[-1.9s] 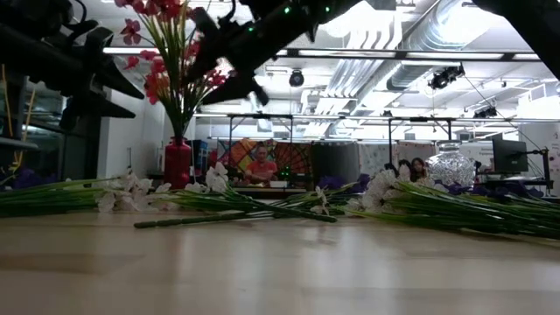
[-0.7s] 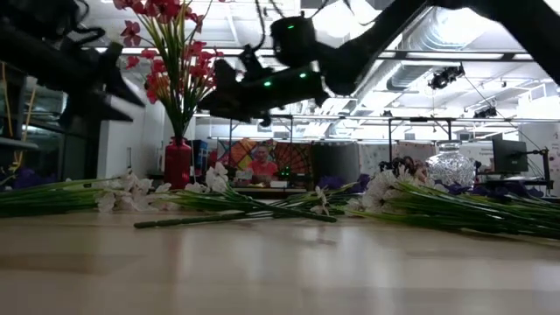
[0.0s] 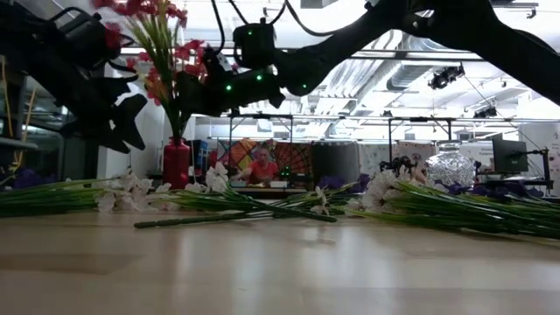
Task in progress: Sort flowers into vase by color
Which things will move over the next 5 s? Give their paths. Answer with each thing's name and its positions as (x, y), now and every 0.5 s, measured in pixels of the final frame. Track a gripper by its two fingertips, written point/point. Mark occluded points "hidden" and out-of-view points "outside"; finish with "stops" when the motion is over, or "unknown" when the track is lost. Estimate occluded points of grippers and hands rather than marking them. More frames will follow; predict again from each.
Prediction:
red vase: (176, 165) (176, 165) (178, 165) (180, 165) (179, 165) (180, 165) (186, 165) stops
red flower bunch: (155, 53) (153, 54) (155, 54) (157, 54) (164, 56) (176, 61) (189, 72) (194, 78) stops
robot's left gripper: (128, 152)/(142, 149) (139, 150)/(152, 149) (149, 150)/(163, 150) stops
robot's right gripper: (171, 104)/(181, 107) (167, 104)/(177, 105) (168, 105)/(178, 105) (169, 104)/(178, 104) (178, 106)/(178, 106) (184, 110)/(184, 110) (192, 123)/(192, 123) (195, 133)/(195, 133) (197, 137)/(197, 137) (189, 131)/(196, 135) (193, 118)/(207, 126)

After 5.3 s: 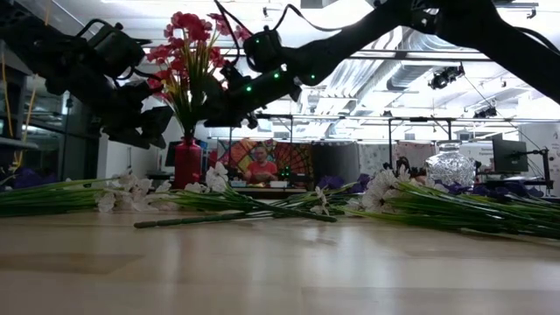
robot's left gripper: (150, 147)/(163, 147) (149, 147)/(163, 147) (149, 147)/(163, 147) (149, 147)/(163, 147) (149, 148)/(163, 147) (136, 144)/(150, 145) (126, 124)/(139, 121) (93, 128)/(109, 114) (93, 124)/(106, 105) (109, 94)/(108, 71) (123, 78)/(122, 52)
robot's right gripper: (194, 118)/(205, 123) (195, 111)/(196, 111) (196, 111)/(197, 111) (198, 115)/(198, 115) (196, 130)/(196, 130) (223, 120)/(228, 124) (282, 125)/(288, 131) (313, 121)/(316, 130) (320, 113)/(322, 125) (350, 103)/(353, 112) (459, 87)/(477, 104)

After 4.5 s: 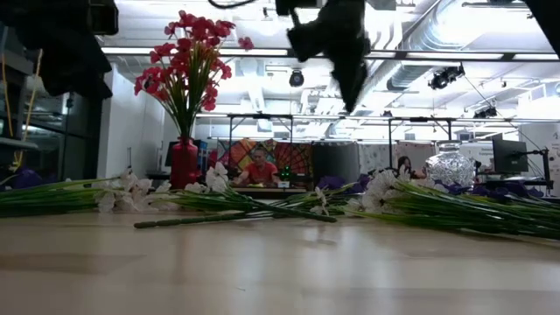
purple flower bunch: (503, 198) (503, 198) (503, 198) (503, 198) (503, 198) (504, 176) (450, 72) (421, 18) (431, 39) (438, 67) (441, 92)
white flower bunch: (455, 208) (455, 208) (455, 208) (455, 208) (455, 208) (441, 209) (435, 210) stops
robot's left gripper: (109, 94)/(108, 71) (123, 78)/(122, 52) (155, 82)/(154, 56) (187, 66)/(189, 43) (206, 52)/(209, 32) (207, 62)/(214, 45) (208, 69)/(216, 53) stops
robot's right gripper: (350, 103)/(353, 112) (459, 87)/(477, 104) outside outside outside outside (508, 45)/(509, 45) (418, 61)/(418, 61) (438, 76)/(438, 76) (440, 113)/(440, 113) (436, 127)/(445, 126)

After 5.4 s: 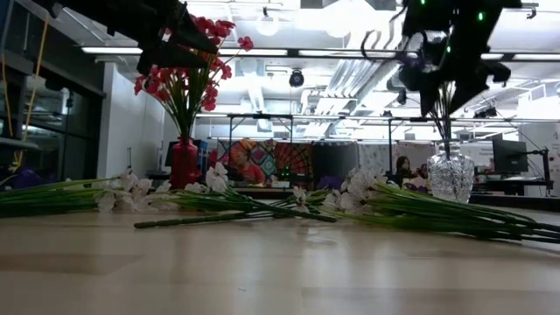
purple flower bunch: (273, 203) (273, 203) (273, 203) (274, 203) (278, 202) (278, 204) (278, 204) (296, 174) (340, 98) (384, 22) (433, 26)
white flower bunch: (238, 198) (238, 198) (238, 198) (239, 198) (242, 199) (242, 199) (242, 199) (246, 199) (254, 201) (263, 202) (264, 202)
robot's left gripper: (208, 65)/(216, 53) (206, 75)/(212, 62) (191, 91)/(194, 81) (193, 89)/(192, 79) (189, 84)/(187, 74) (190, 81)/(187, 72) (189, 83)/(187, 75) (186, 89)/(185, 82) (188, 90)/(190, 85) (206, 65)/(214, 53) (207, 62)/(215, 49)
robot's right gripper: (423, 114)/(447, 111) (430, 97)/(458, 112) (295, 119)/(331, 146) (269, 179)/(307, 194) (272, 197)/(309, 207) (276, 181)/(315, 189) (267, 199)/(304, 209) (317, 218)/(321, 218) (336, 131)/(336, 131) (387, 42)/(387, 42) (440, 48)/(440, 48)

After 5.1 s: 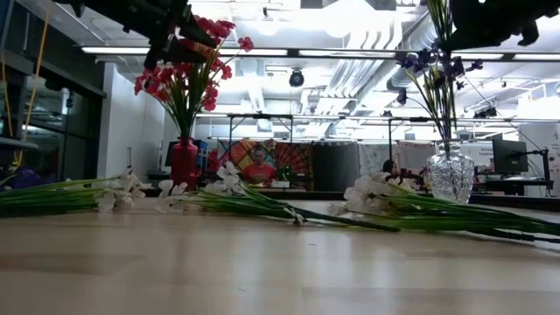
purple flower bunch: (444, 31) (458, 35) (458, 31) (438, 10) (438, 21) (441, 46) (438, 49) (437, 37) (443, 31) (446, 30) (447, 52)
robot's left gripper: (207, 61)/(215, 49) (206, 61)/(215, 49) (206, 62)/(215, 49) (206, 61)/(215, 49) (206, 62)/(215, 50) (200, 64)/(209, 56) (200, 63)/(209, 55) (197, 53)/(203, 40) (166, 57)/(170, 45) (146, 46)/(144, 39) (229, 80)/(229, 80)
robot's right gripper: (443, 47)/(443, 47) (458, 58)/(458, 58) (460, 53)/(460, 53) (434, 9)/(434, 9) (423, 25)/(423, 25) (442, 57)/(443, 57) (435, 48)/(435, 48) (436, 50)/(436, 50) (443, 45)/(443, 45) (445, 43)/(445, 43) (445, 66)/(445, 66)

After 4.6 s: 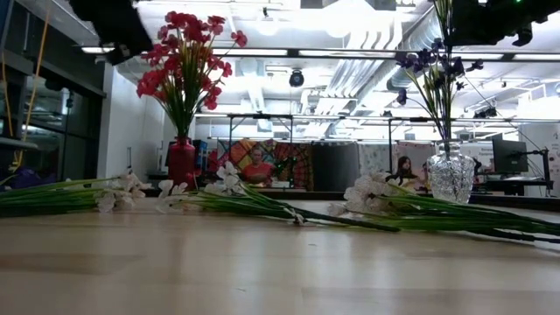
purple flower bunch: (439, 101) (439, 101) (439, 101) (439, 101) (439, 101) (437, 100) (441, 83) (463, 147) (477, 186) stops
purple flower bunch: (446, 31) (447, 57) (447, 64) (446, 72) (439, 90) (434, 87) (436, 72) (404, 135) (385, 173) stops
white flower bunch: (444, 212) (444, 212) (444, 212) (444, 212) (444, 212) (444, 212) (444, 212) (435, 217) (430, 220) stops
clear crystal vase: (451, 173) (451, 173) (451, 173) (452, 173) (452, 173) (452, 173) (455, 171) (454, 181) (454, 187) stops
robot's left gripper: (153, 49)/(153, 47) (232, 83)/(232, 83) (241, 77)/(241, 77) (240, 77)/(240, 77) (239, 77)/(239, 77) (216, 52)/(216, 52) (212, 50)/(212, 50) (212, 54)/(212, 54) (212, 56)/(212, 56) (212, 59)/(212, 59) (211, 61)/(211, 61)
robot's right gripper: (443, 43)/(443, 43) (446, 67)/(446, 67) (444, 81)/(444, 81) (443, 81)/(445, 81) (435, 80)/(451, 82) (430, 91)/(442, 98) (458, 64)/(458, 87) (444, 54)/(448, 76) (433, 105)/(429, 117) (450, 152)/(426, 151) (467, 182)/(436, 180)

